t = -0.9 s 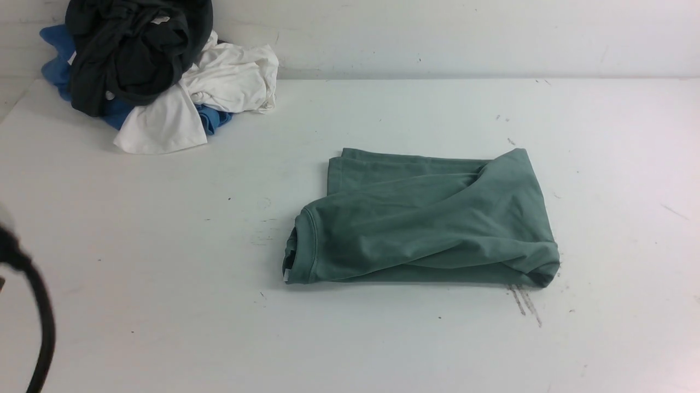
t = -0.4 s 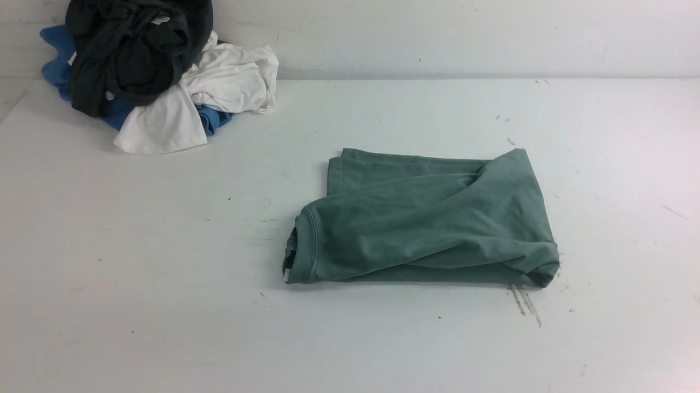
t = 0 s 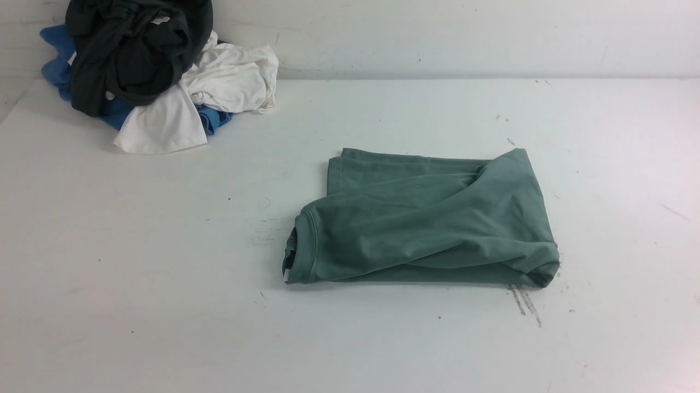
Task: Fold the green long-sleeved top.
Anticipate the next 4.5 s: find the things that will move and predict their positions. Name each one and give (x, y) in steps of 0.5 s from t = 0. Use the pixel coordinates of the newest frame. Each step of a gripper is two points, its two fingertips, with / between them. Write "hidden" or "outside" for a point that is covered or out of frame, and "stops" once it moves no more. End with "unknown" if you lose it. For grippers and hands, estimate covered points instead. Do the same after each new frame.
robot's left gripper: outside outside outside outside outside outside outside (18, 392)/(18, 392) stops

